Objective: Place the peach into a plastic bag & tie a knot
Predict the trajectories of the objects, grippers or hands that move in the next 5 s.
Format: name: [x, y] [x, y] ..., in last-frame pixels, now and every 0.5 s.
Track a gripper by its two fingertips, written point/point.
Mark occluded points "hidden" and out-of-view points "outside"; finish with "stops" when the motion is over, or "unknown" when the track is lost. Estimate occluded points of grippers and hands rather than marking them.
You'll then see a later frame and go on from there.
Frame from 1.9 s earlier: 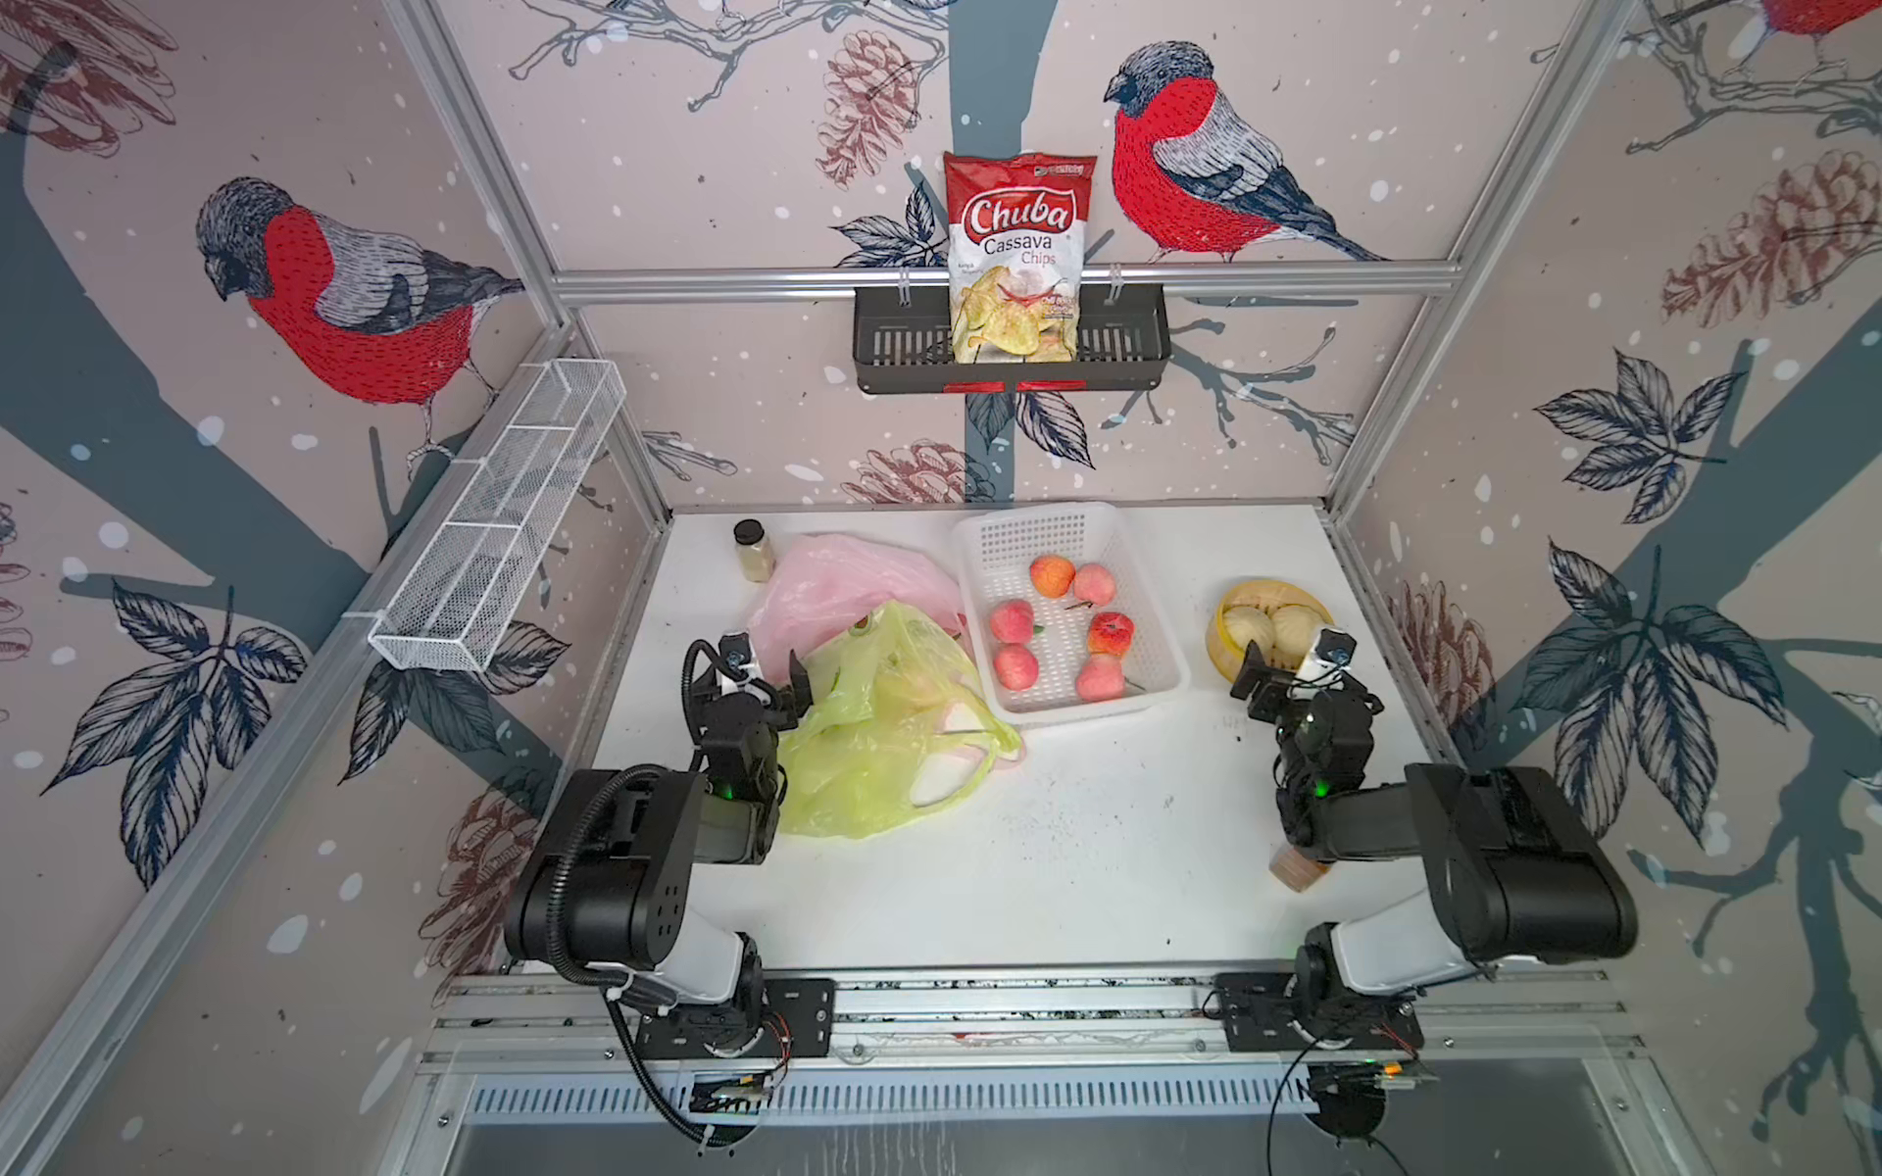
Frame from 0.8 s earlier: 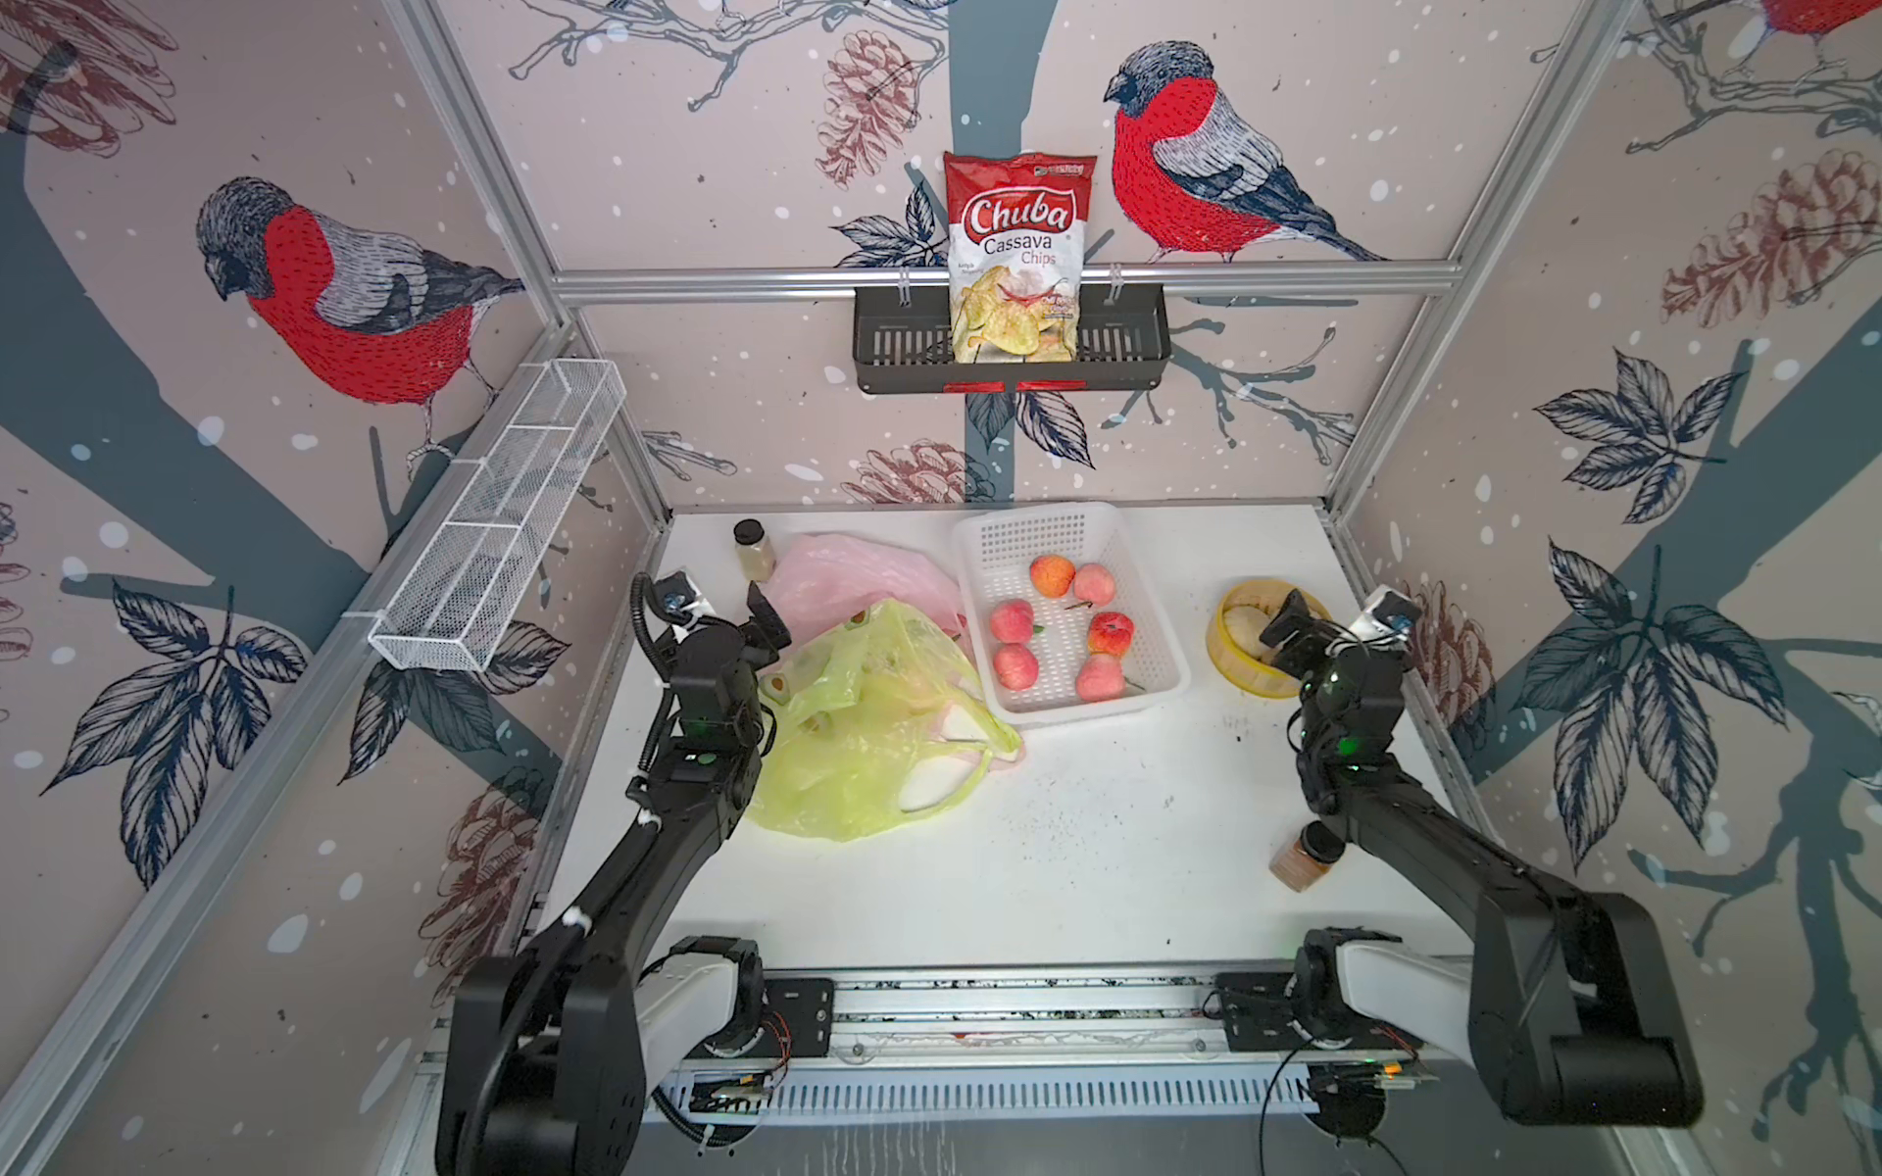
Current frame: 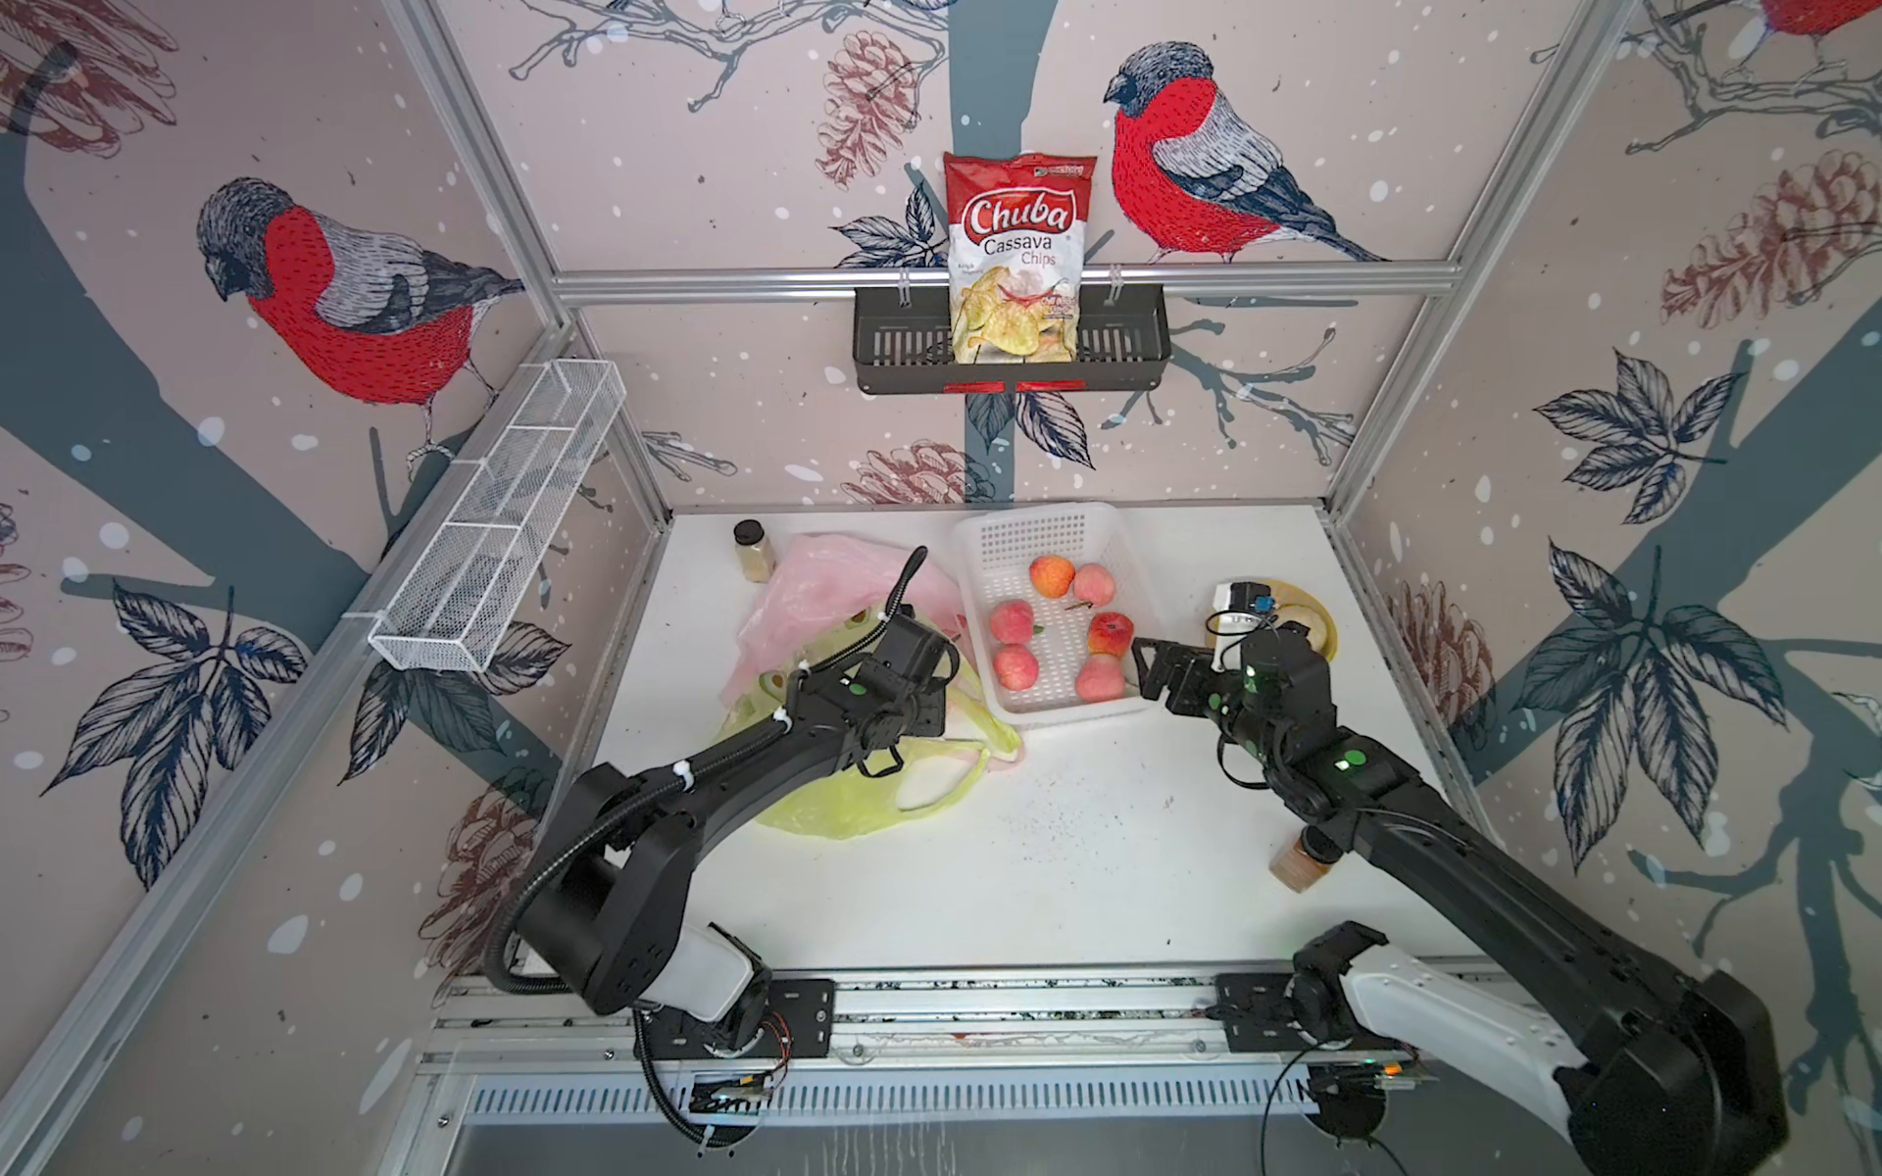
yellow-green plastic bag: [865, 735] [862, 729] [867, 732] [873, 696] [884, 710] [880, 709] [879, 702] [881, 696] [879, 696] [862, 716] [841, 732]
pink peach: [1012, 620] [1012, 620] [1012, 620] [1012, 620] [1012, 620] [1012, 620] [1038, 592] [978, 609] [919, 659] [833, 755] [753, 788]
robot's left gripper: [889, 698]/[934, 700] [893, 707]/[936, 712] [901, 695]/[902, 696] [856, 624]/[857, 624] [873, 642]/[874, 642] [867, 643]/[868, 643] [864, 638]/[864, 638] [880, 631]/[880, 631] [875, 631]/[876, 631] [857, 646]/[857, 646] [859, 671]/[859, 671]
robot's right gripper: [1137, 643]/[1198, 652] [1122, 664]/[1188, 671] [1110, 645]/[1170, 652] [1046, 589]/[1102, 592] [995, 597]/[1053, 597] [993, 618]/[1038, 619] [1032, 581]/[1057, 582] [960, 631]/[984, 619] [899, 648]/[937, 638] [927, 644]/[974, 637] [1020, 652]/[1072, 651]

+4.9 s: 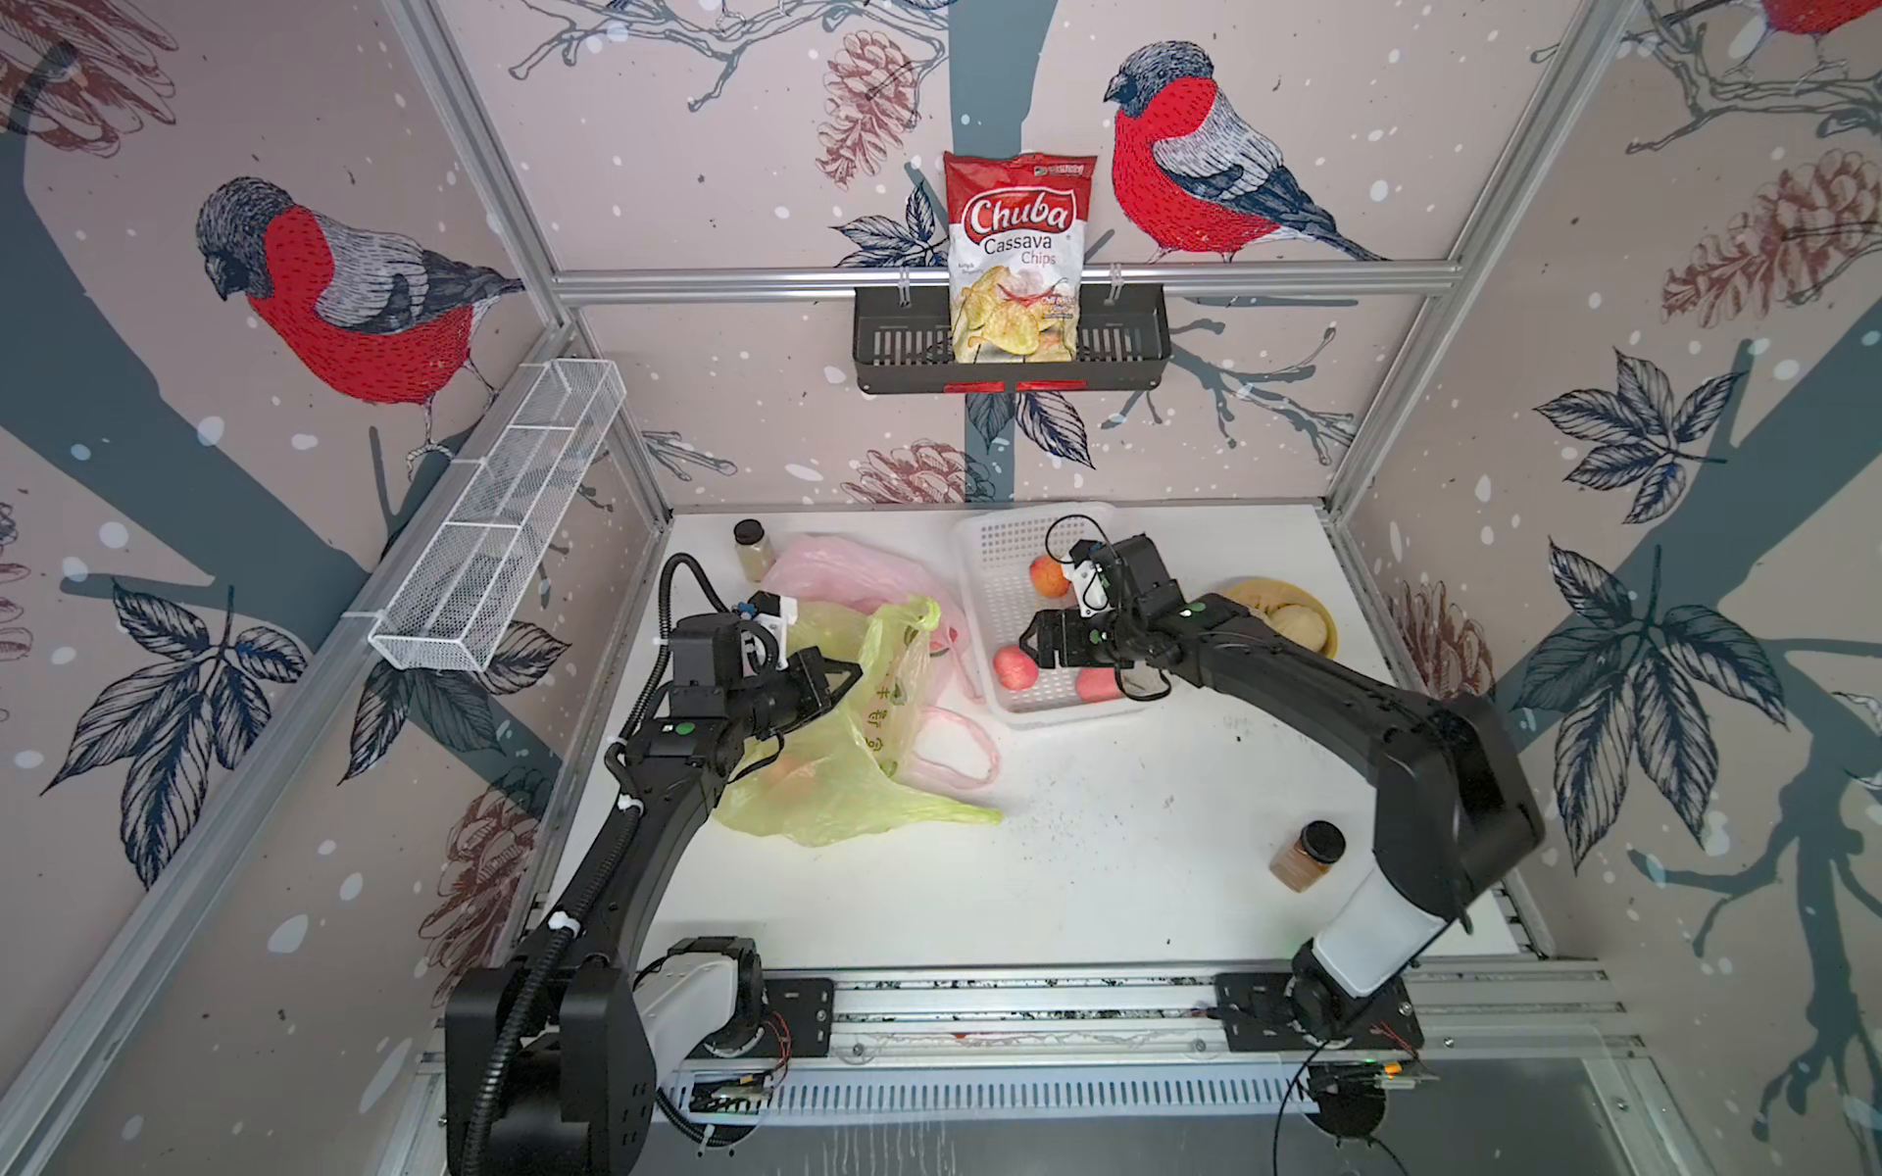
pink peach: [1015, 667] [1015, 667] [989, 675] [952, 696] [899, 738] [833, 770] [806, 782] stops
red-orange peach: hidden hidden hidden hidden [1112, 632] hidden [1112, 632] [1112, 632] [1106, 629] [1035, 654] [920, 701]
robot's right gripper: [1023, 643]/[1075, 642] [996, 659]/[1039, 658] [1019, 641]/[1043, 640] [917, 676]/[939, 669] [856, 685]/[899, 686] [898, 675]/[955, 669] [1087, 601]/[1140, 606] [1083, 622]/[1141, 622] [1088, 630]/[1126, 630] [1021, 656]/[1056, 650] [873, 687]/[902, 683]

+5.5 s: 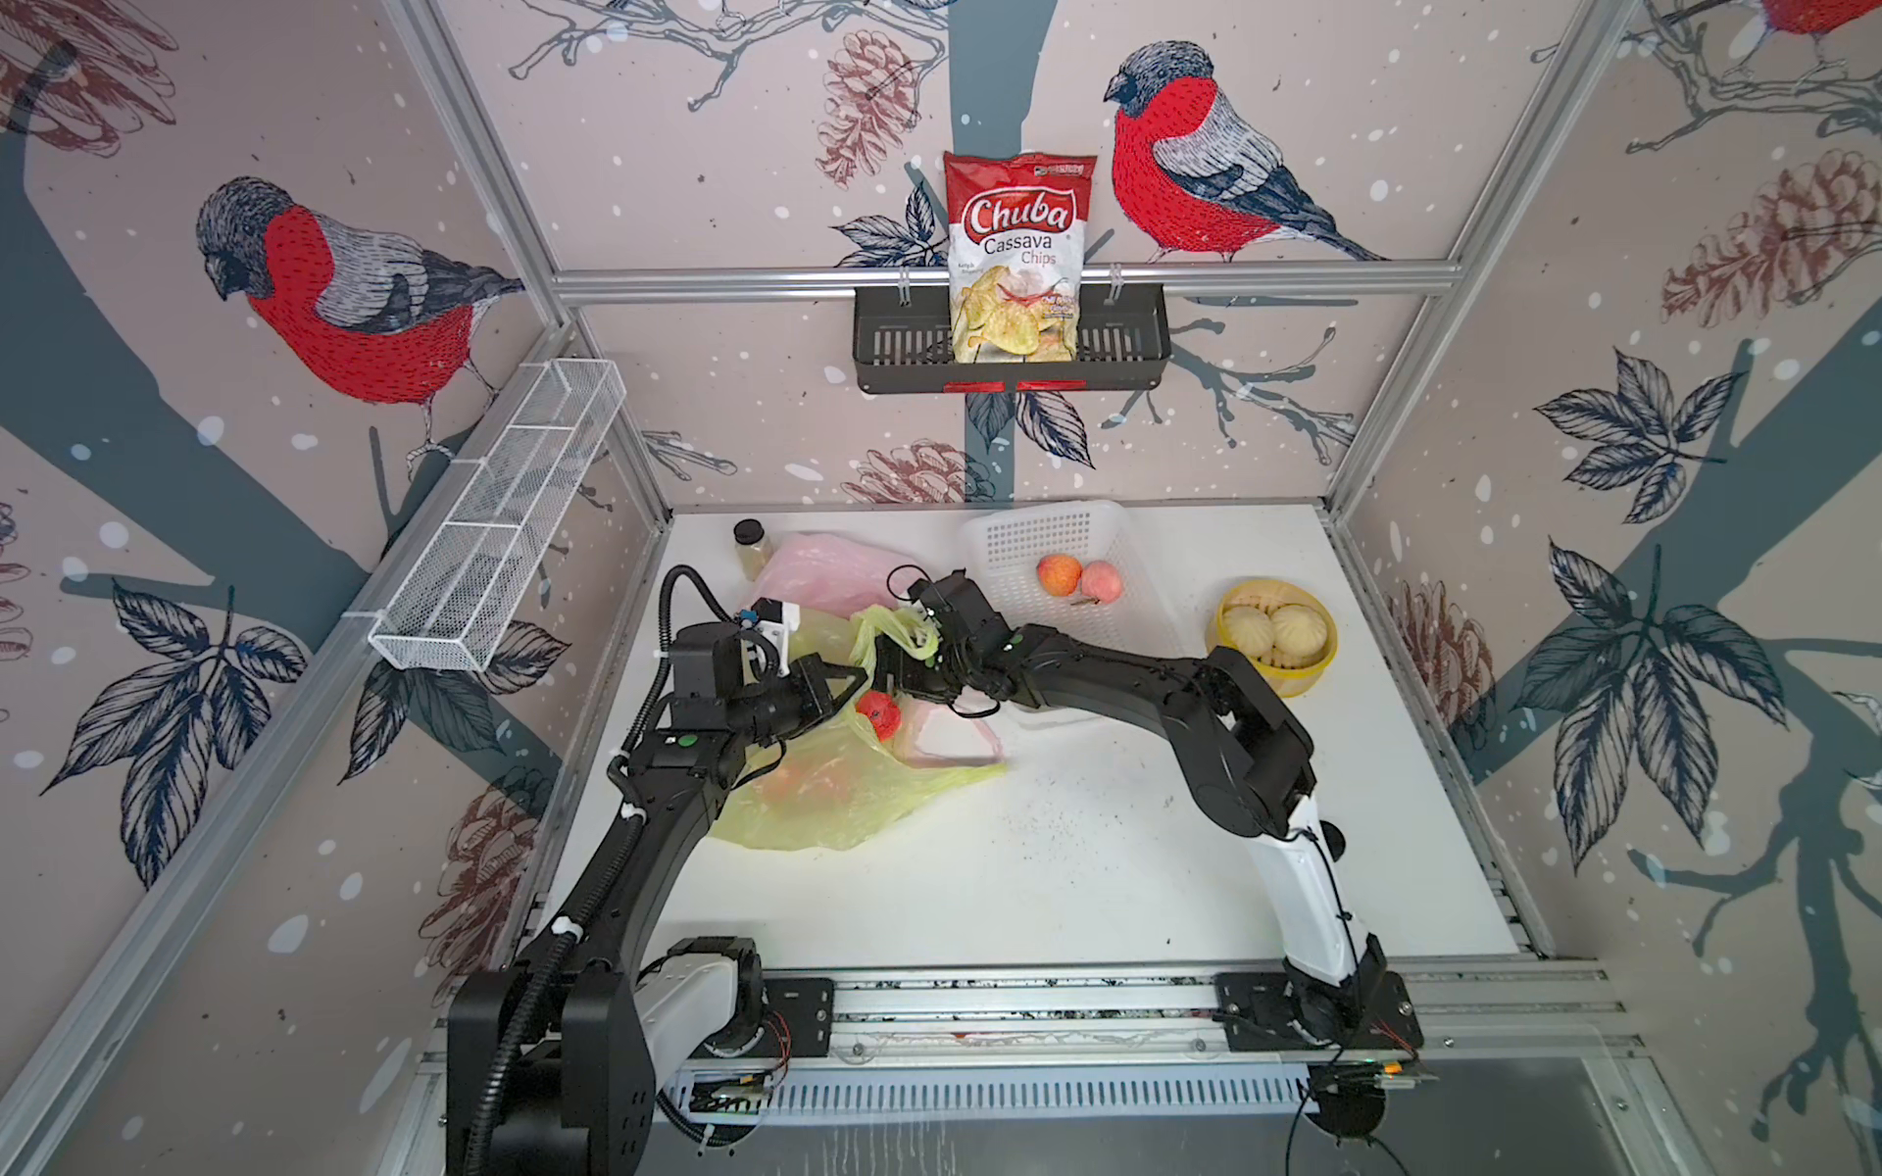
yellow-green plastic bag: [832, 744] [830, 746] [827, 752] [824, 762] [821, 760] [823, 759] [823, 761] [828, 769] [836, 770] [869, 739] [908, 700]
pink peach: [820, 782] [810, 784] [793, 798] [783, 806] [789, 808] [789, 808] [786, 808] [781, 808] [791, 813] hidden hidden
red-orange peach: [876, 711] [866, 746] [852, 780] [844, 794] [844, 794] [844, 794] [844, 794] [844, 794] [851, 796] [894, 755] [945, 702]
robot's left gripper: [863, 676]/[865, 676] [850, 686]/[851, 685] [846, 696]/[851, 693] [844, 637]/[883, 638] [926, 661]/[966, 697] [927, 675]/[950, 703] [929, 655]/[929, 656] [901, 631]/[934, 653] [906, 674]/[940, 707] [915, 662]/[941, 689] [863, 584]/[863, 584]
robot's right gripper: [849, 675]/[895, 685] [868, 686]/[911, 693] [972, 754]/[1007, 749] [989, 764]/[1029, 760] [1010, 769]/[1064, 766] [969, 826]/[1008, 814] [941, 830]/[986, 818] [962, 810]/[964, 810] [975, 795]/[976, 795] [985, 800]/[985, 800] [993, 742]/[994, 741]

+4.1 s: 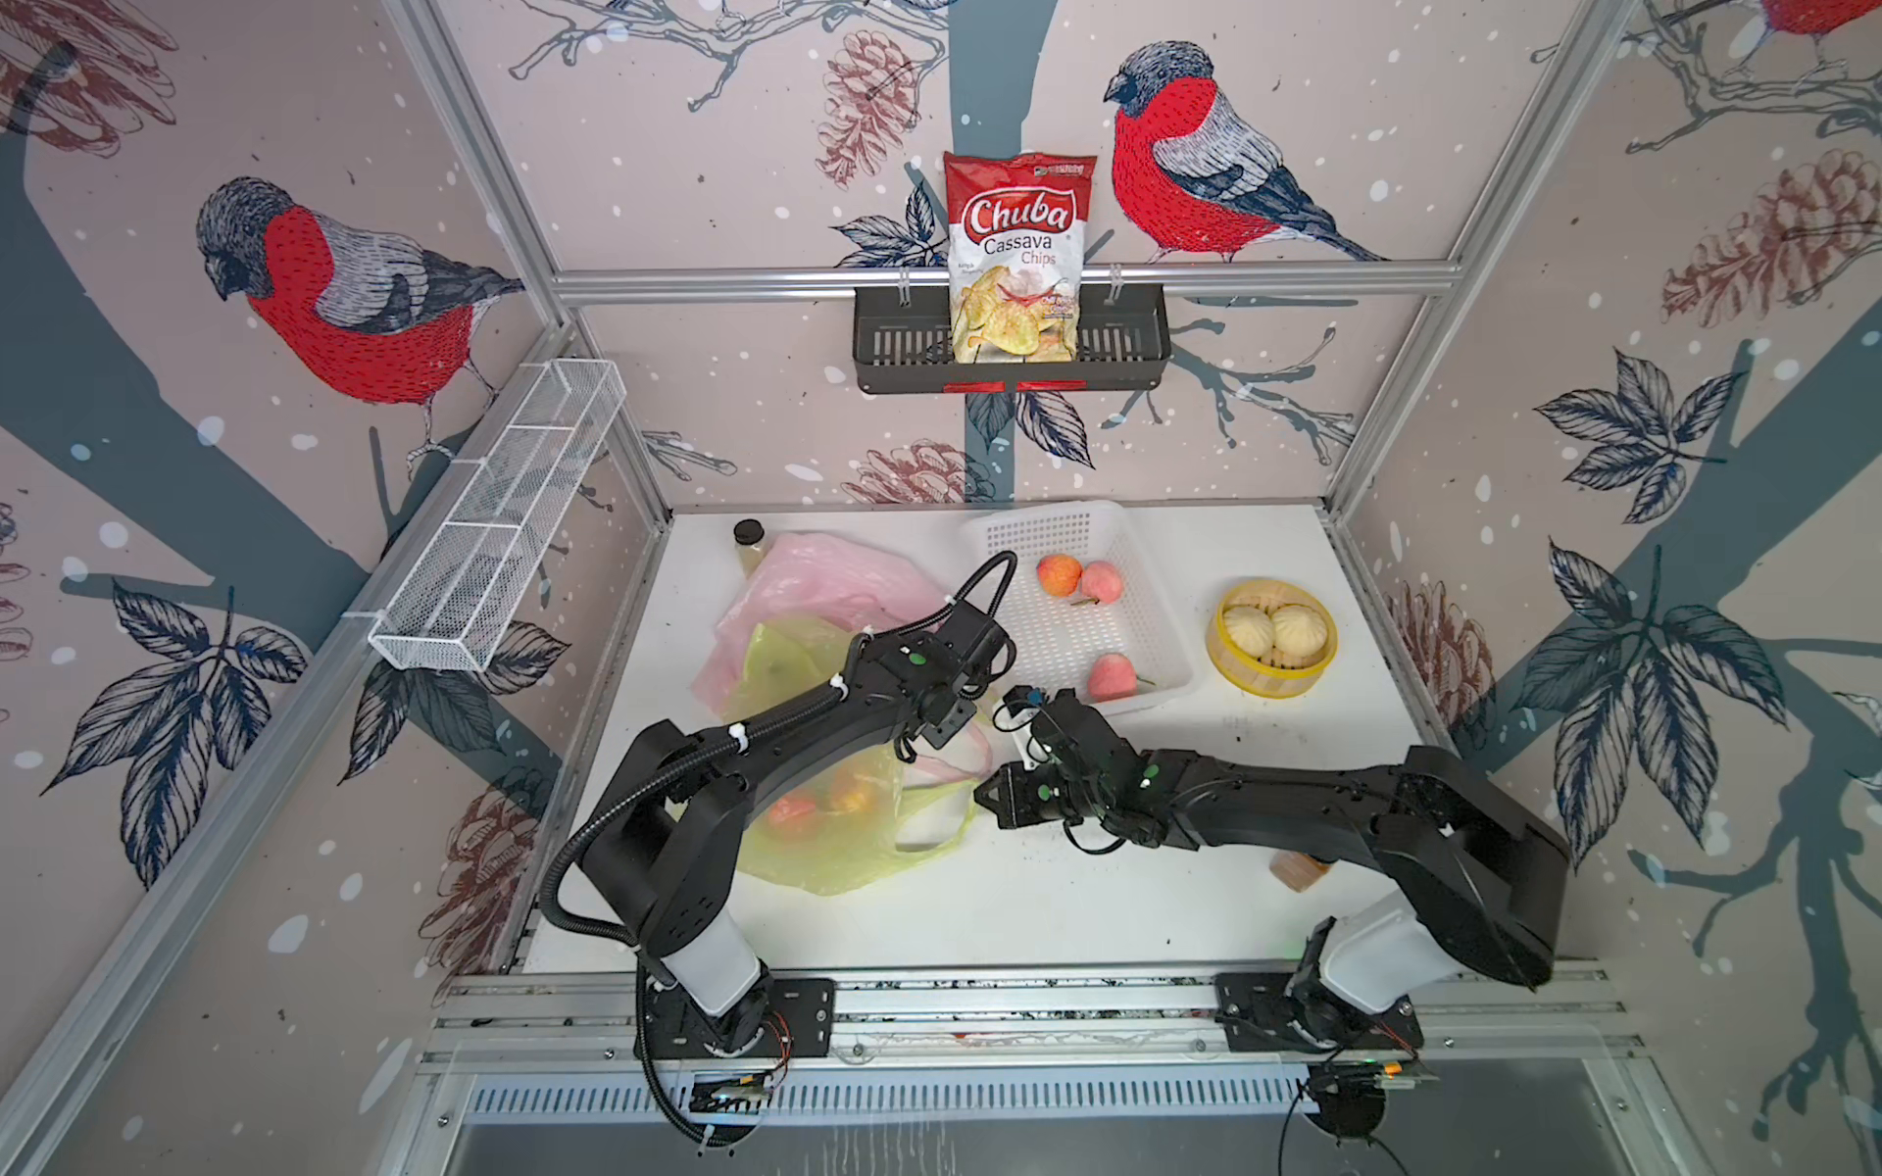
yellow-green plastic bag: [838, 770] [877, 731] [916, 693] [976, 681] [1029, 754] [1035, 772] [1035, 773] [1031, 769] [1020, 766] stops
pink peach: [782, 806] hidden hidden hidden [1091, 796] [1086, 809] [1085, 808] [1085, 802] [1075, 802] [1061, 805] [1059, 806]
pink peach: [794, 814] hidden hidden hidden [1108, 814] [1109, 824] [1109, 823] [1102, 814] [1092, 806] [1081, 798] [1079, 797]
red-orange peach: [853, 797] [904, 744] [956, 692] [1025, 686] [1062, 794] [1060, 807] [1059, 806] [1054, 792] [1039, 773] [1021, 754] [1020, 747]
robot's left gripper: [909, 676]/[941, 711] [921, 657]/[930, 666] [825, 567]/[827, 567] [808, 632]/[810, 632] [903, 705]/[904, 705] [905, 696]/[906, 696] [905, 695]/[906, 695] [907, 690]/[916, 692] [843, 620]/[910, 654] [910, 584]/[971, 637] [951, 654]/[957, 660]
robot's right gripper: [976, 797]/[977, 797] [988, 797]/[989, 797] [1002, 703]/[1003, 702] [1152, 559]/[1153, 559] [1146, 647]/[1174, 646] [1002, 668]/[1049, 632] [940, 706]/[987, 662] [943, 649]/[945, 647] [922, 598]/[923, 596] [930, 613]/[931, 611] [951, 607]/[952, 606]

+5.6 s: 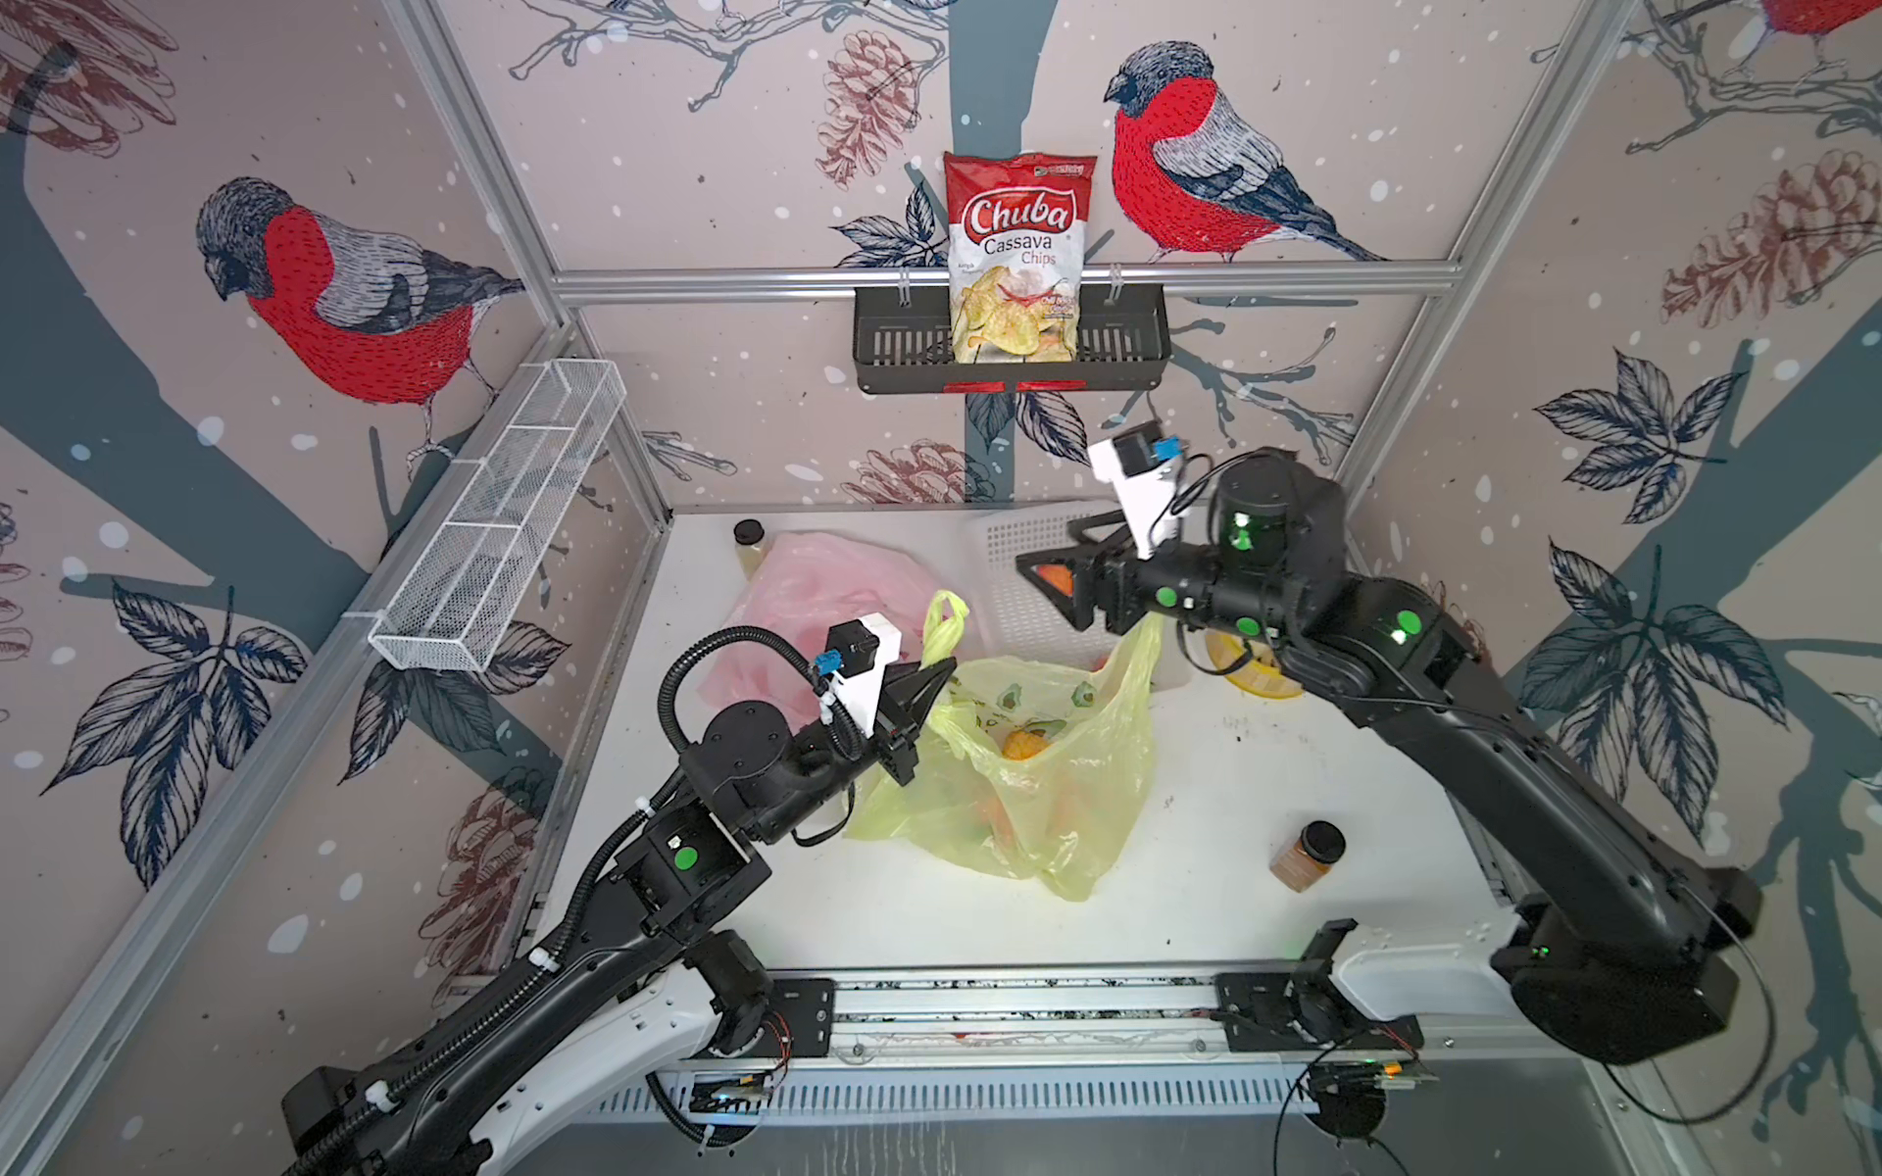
robot's left gripper: [952, 659]/[953, 660] [949, 661]/[951, 662] [948, 660]/[950, 662] [955, 659]/[957, 661] [965, 669]/[967, 670] [1003, 671]/[1005, 673] [1012, 670]/[1013, 671] [1017, 672]/[1036, 696] [1022, 686]/[1043, 721] [1017, 676]/[1039, 715] [1024, 690]/[1024, 690]
robot's right gripper: [1015, 565]/[1060, 533] [1132, 535]/[1186, 538] [1121, 556]/[1159, 557] [1087, 550]/[1088, 549] [1019, 593]/[1019, 593] [982, 657]/[983, 656] [975, 645]/[975, 644] [978, 651]/[978, 651] [973, 659]/[973, 658] [965, 656]/[965, 655] [955, 668]/[955, 667]

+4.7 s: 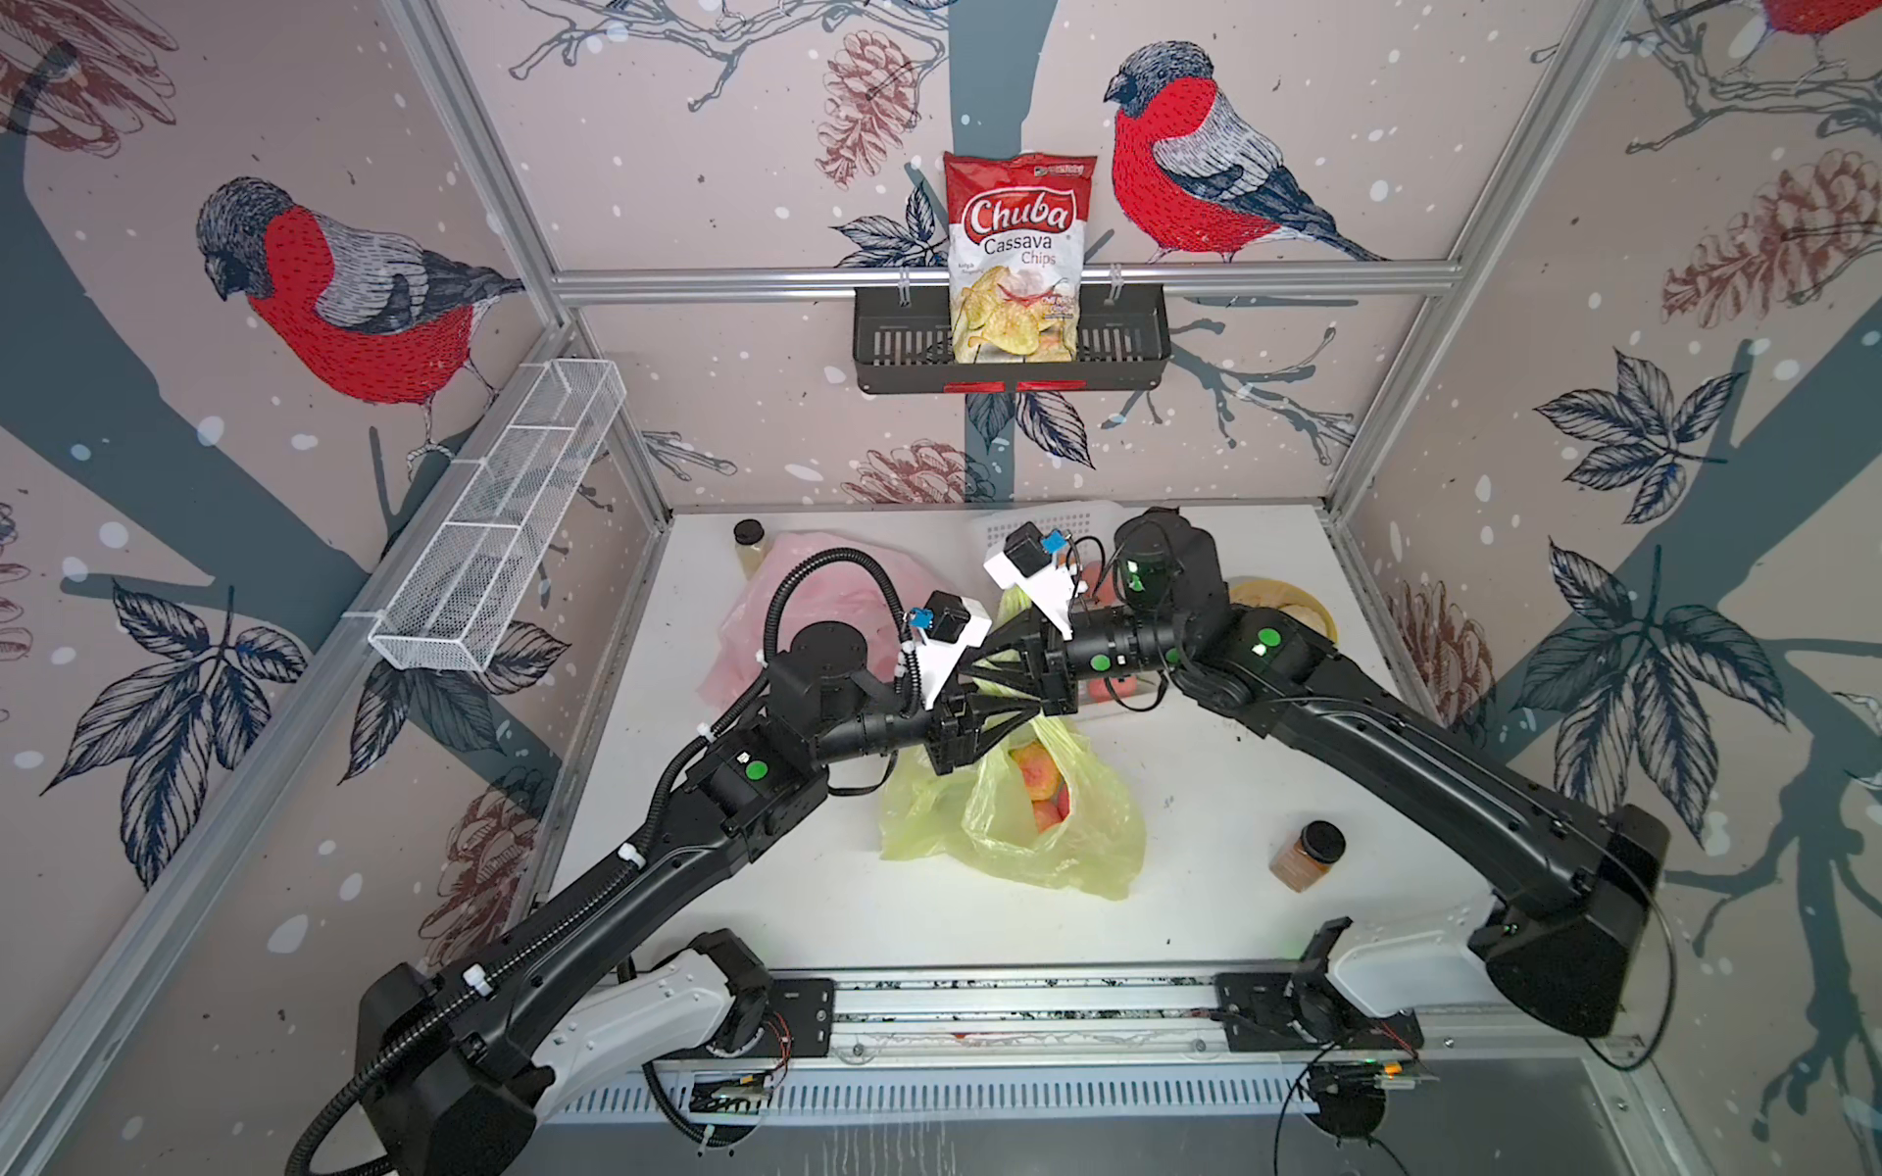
robot's left gripper: [1018, 673]/[1037, 704] [1025, 686]/[1026, 687] [1026, 684]/[1027, 685] [1029, 683]/[1030, 684] [1016, 686]/[1018, 689] [1005, 678]/[1006, 679] [999, 689]/[1000, 690] [984, 697]/[990, 702] [980, 698]/[996, 713] [1000, 699]/[1001, 700] [996, 693]/[997, 694]
robot's right gripper: [958, 665]/[958, 664] [965, 668]/[974, 639] [998, 602]/[1030, 572] [996, 590]/[1005, 584] [1022, 603]/[1023, 602] [1005, 732]/[1006, 731] [975, 735]/[976, 734] [982, 726]/[983, 725] [978, 735]/[979, 734] [973, 743]/[974, 742] [1006, 732]/[1036, 689]

